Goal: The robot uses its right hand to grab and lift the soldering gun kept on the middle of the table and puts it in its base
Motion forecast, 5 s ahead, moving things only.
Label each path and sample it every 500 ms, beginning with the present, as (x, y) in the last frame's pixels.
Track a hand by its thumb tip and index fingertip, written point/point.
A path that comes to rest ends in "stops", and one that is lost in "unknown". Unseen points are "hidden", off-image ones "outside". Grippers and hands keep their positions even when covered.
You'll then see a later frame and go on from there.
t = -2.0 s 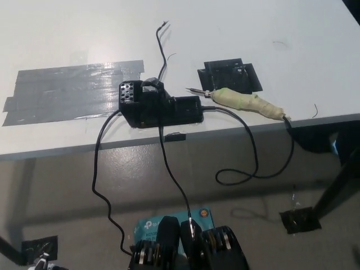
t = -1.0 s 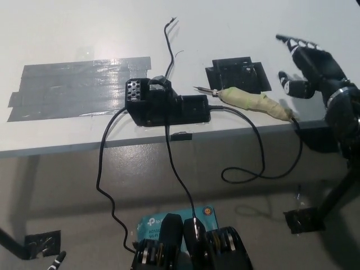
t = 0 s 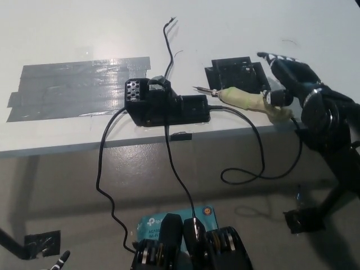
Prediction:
soldering iron with yellowish taped handle: (248, 101) (247, 100) (248, 100) (248, 100) (248, 100) (247, 100) (250, 96) (252, 90) stops
right robot hand: (265, 92)/(258, 54) (264, 110)/(258, 78) (279, 117)/(274, 88) (272, 118)/(269, 88) (271, 118)/(270, 90) (270, 118)/(268, 92) (270, 111)/(269, 86) (269, 106)/(269, 83) (268, 113)/(269, 85) (268, 116)/(270, 88) (270, 110)/(272, 86)
left robot hand: (69, 252)/(67, 269) (73, 253)/(72, 269) (78, 254)/(77, 269) (85, 249)/(84, 269) (91, 243)/(93, 269) (102, 237)/(104, 269) (111, 234)/(112, 268) (116, 234)/(115, 267) (122, 233)/(115, 267) (127, 233)/(118, 267) (131, 233)/(121, 266)

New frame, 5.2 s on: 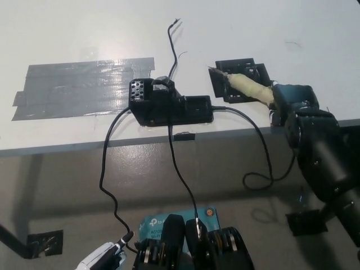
soldering iron with yellowish taped handle: (253, 89) (252, 89) (254, 88) (252, 103) (258, 106) (255, 105) (257, 97) (266, 82) (266, 68) (254, 62) (236, 62)
right robot hand: (271, 107)/(272, 84) (268, 106)/(269, 86) (271, 106)/(272, 84) (275, 114)/(272, 100) (283, 113)/(280, 102) (279, 112)/(277, 101) (279, 105)/(277, 94) (290, 92)/(287, 81) (297, 77)/(292, 66) (288, 64)/(280, 54) (272, 58)/(261, 49)
left robot hand: (132, 233)/(122, 266) (133, 232)/(123, 266) (131, 234)/(121, 267) (123, 234)/(114, 267) (123, 236)/(113, 268) (124, 238)/(114, 269) (124, 241)/(114, 269) stops

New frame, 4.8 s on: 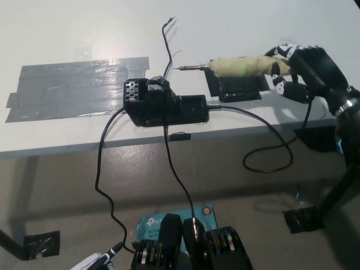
soldering iron with yellowish taped handle: (241, 67) (230, 60) (222, 71) (220, 78) (227, 71) (224, 61) (217, 45) (218, 44) (219, 54) (219, 58) (215, 62)
right robot hand: (276, 64)/(265, 55) (266, 52)/(255, 44) (257, 56)/(245, 50) (254, 64)/(244, 58) (263, 55)/(251, 50) (259, 46)/(249, 41) (250, 33)/(243, 28) (251, 30)/(244, 25) (255, 37)/(246, 32) (255, 41)/(246, 37) (250, 45)/(242, 41)

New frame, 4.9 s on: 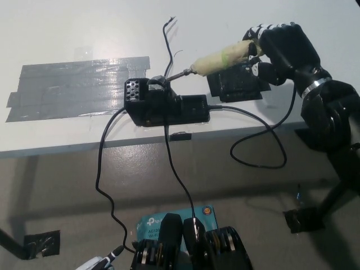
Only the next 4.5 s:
soldering iron with yellowish taped handle: (217, 61) (210, 66) (206, 70) (197, 75) (190, 76) (184, 75) (180, 74) (181, 74) (185, 73) (188, 73)
right robot hand: (252, 44)/(243, 39) (244, 51)/(236, 47) (238, 55)/(231, 51) (229, 61)/(222, 57) (221, 64)/(214, 59) (214, 61)/(206, 55) (208, 63)/(196, 46) (204, 78)/(183, 41) (204, 90)/(175, 44) (209, 88)/(176, 37)

